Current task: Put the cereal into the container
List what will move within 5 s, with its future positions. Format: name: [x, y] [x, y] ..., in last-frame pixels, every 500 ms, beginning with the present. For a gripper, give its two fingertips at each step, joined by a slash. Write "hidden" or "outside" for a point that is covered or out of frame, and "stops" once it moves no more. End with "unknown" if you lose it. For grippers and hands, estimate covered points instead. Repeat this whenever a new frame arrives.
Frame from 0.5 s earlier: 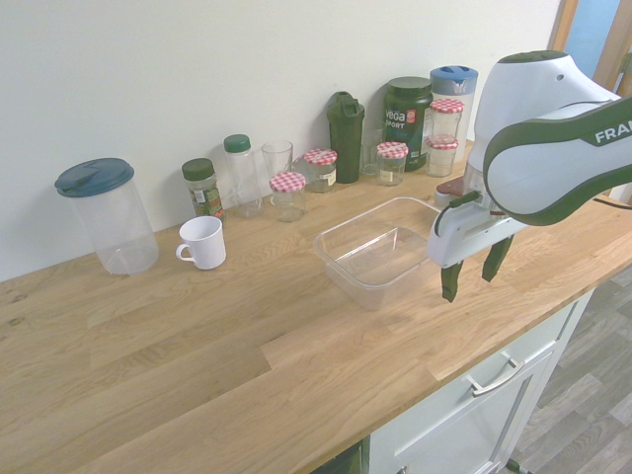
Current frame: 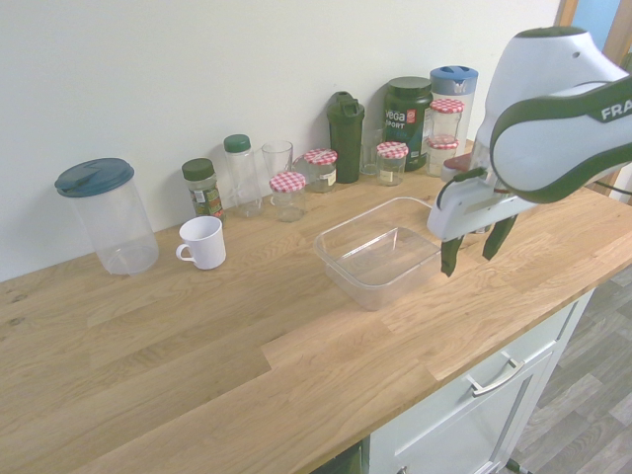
green cereal cup: [479, 210] [479, 210] [479, 210] [479, 210] [479, 210] [478, 209] [460, 205] [416, 198] [403, 207] [405, 217] [405, 223]
gripper: [486, 256]/[449, 271] [533, 211]/[494, 218] [524, 223]/[488, 229] [509, 220]/[474, 225] [495, 215]/[461, 219] [491, 215]/[458, 218] [483, 194]/[452, 197] [424, 182]/[390, 190] [417, 212]/[384, 220] [420, 221]/[388, 228] [421, 221]/[388, 229]

